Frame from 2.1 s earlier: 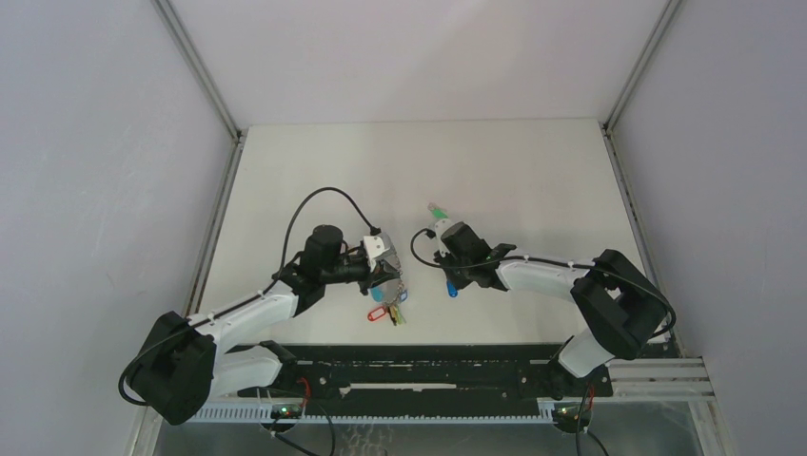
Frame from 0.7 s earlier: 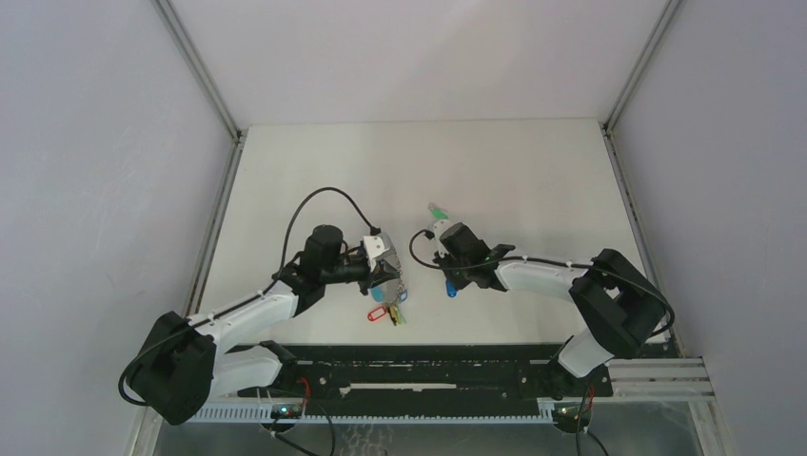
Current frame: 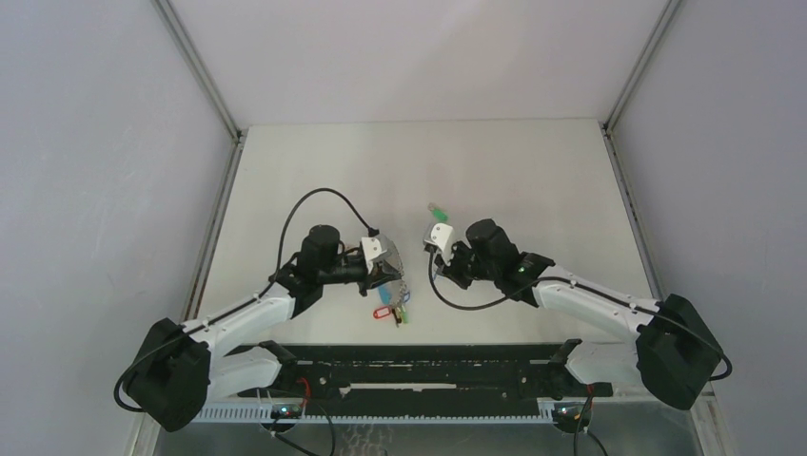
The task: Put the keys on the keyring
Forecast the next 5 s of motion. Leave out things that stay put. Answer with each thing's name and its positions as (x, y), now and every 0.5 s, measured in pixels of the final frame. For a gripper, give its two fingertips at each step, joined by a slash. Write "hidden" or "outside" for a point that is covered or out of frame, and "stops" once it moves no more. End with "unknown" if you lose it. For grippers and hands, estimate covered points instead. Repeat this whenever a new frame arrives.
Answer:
key with blue tag: (439, 272) (426, 280) (422, 284) (426, 288) (443, 300) (464, 313) (456, 299) stops
robot's left gripper: (401, 275)/(401, 275) (403, 288)/(403, 288) (403, 293)/(403, 293) (401, 291)/(401, 291) (397, 276)/(397, 276) (396, 274)/(396, 274) (396, 273)/(396, 273) stops
robot's right gripper: (436, 272)/(437, 271) (423, 282)/(423, 281) (416, 287)/(416, 286) (418, 286)/(418, 286) (453, 304)/(453, 303) (457, 301)/(458, 300) (452, 287)/(453, 286) (451, 282)/(456, 277) (450, 286)/(457, 279) (447, 288)/(453, 283) (447, 285)/(450, 281)

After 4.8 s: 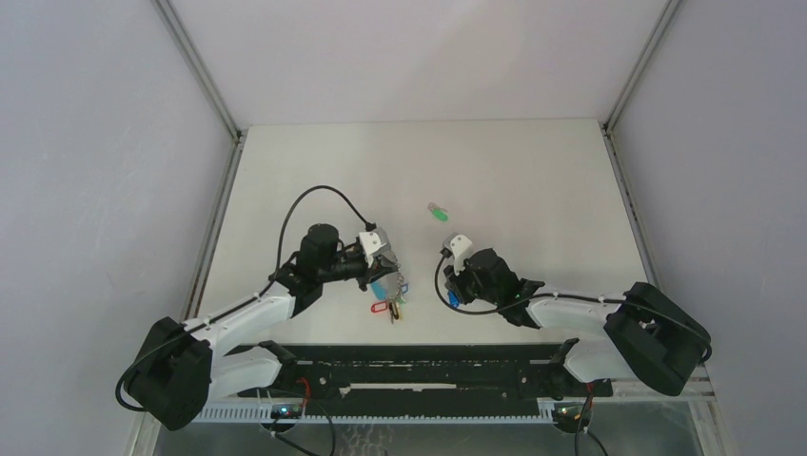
key with blue tag: (454, 299) (454, 299) (455, 298) (455, 298) (439, 289) (427, 286) (417, 291) stops
robot's left gripper: (398, 267)/(398, 267) (398, 267)/(398, 267) (398, 268)/(398, 268) (398, 268)/(398, 268) (401, 273)/(401, 273) (403, 282)/(403, 282) stops
robot's right gripper: (446, 284)/(450, 280) (448, 287)/(450, 284) (449, 287)/(450, 286) (449, 288)/(449, 288) (437, 282)/(437, 281) (424, 278)/(424, 277) (414, 288)/(414, 287) stops

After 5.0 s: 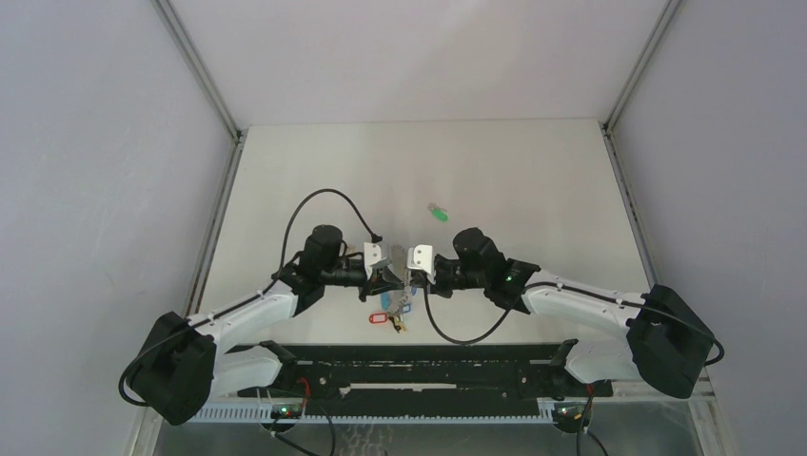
large keyring with coloured tags: (395, 288) (395, 288) (395, 288) (393, 288) (397, 287) (398, 287) (397, 286) (397, 285) (399, 283) (412, 284) (410, 281)
robot's left gripper: (404, 286)/(404, 286) (404, 286)/(404, 286) (404, 286)/(404, 286) (404, 286)/(404, 286) (405, 282)/(405, 282) (405, 279)/(405, 279) (405, 280)/(405, 280) (405, 279)/(405, 279) (405, 275)/(405, 275) (408, 270)/(408, 270) (408, 270)/(408, 270)
robot's right gripper: (410, 284)/(410, 283) (409, 284)/(409, 284) (408, 285)/(409, 284) (407, 285)/(407, 284) (405, 281)/(405, 281) (404, 276)/(404, 276) (403, 278)/(403, 278) (402, 277)/(402, 277) (402, 274)/(402, 272) (404, 264)/(403, 257) (414, 271)/(414, 264)

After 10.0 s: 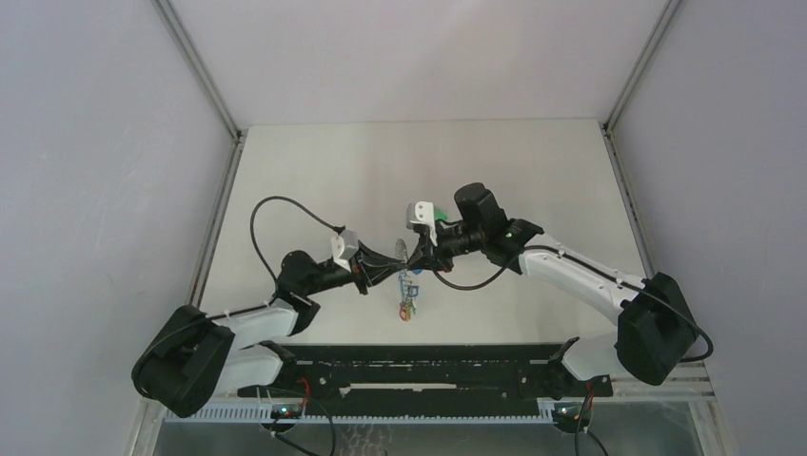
robot's right gripper: (408, 264)/(408, 263) (409, 270)/(409, 270) (413, 274)/(413, 273) (420, 269)/(419, 259) (416, 267)/(418, 257) (413, 254)/(418, 245) (413, 263)/(414, 255) (412, 263)/(413, 255) (409, 264)/(409, 258) stops

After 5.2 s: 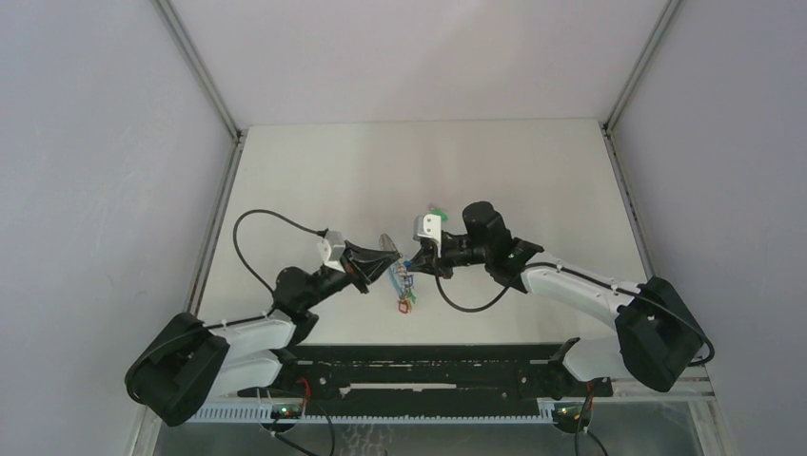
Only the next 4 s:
large keyring with coloured tags: (398, 275) (397, 275) (404, 277) (416, 281) (424, 285) stops
key with blue tag: (409, 266) (407, 263) (416, 263) (424, 267) (427, 272) hidden hidden hidden hidden
robot's left gripper: (398, 252)/(398, 252) (395, 251)/(395, 251) (393, 253)/(393, 255) (399, 253)/(403, 260) (402, 261)/(405, 269) (410, 267)/(411, 275) (415, 268)/(415, 276) stops
robot's right gripper: (407, 267)/(407, 267) (404, 266)/(404, 265) (419, 256)/(419, 256) (426, 256)/(426, 255) (427, 262)/(427, 261) (423, 267)/(423, 266) stops

